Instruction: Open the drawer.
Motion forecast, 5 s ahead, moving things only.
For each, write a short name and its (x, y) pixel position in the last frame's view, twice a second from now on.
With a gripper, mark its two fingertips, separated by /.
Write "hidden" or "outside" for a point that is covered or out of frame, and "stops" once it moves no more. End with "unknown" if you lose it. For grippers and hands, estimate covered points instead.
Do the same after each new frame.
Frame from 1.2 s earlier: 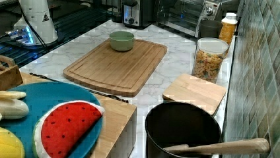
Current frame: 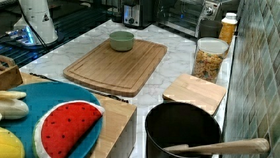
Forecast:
black robot gripper: outside (111, 31)/(127, 22) (104, 42)/(121, 32) (96, 56)/(114, 46) (88, 69)/(106, 58) (78, 81)/(97, 69) (73, 89)/(93, 77) (74, 91)/(96, 81) (75, 93)/(100, 84) (75, 94)/(100, 85) (75, 95)/(100, 86)

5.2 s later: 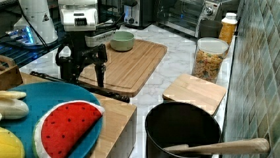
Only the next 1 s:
wooden drawer with black handle: (57, 124) (75, 103) (93, 82)
black robot gripper: (75, 95)/(101, 87) (94, 80)/(118, 74) (113, 65)/(136, 61)

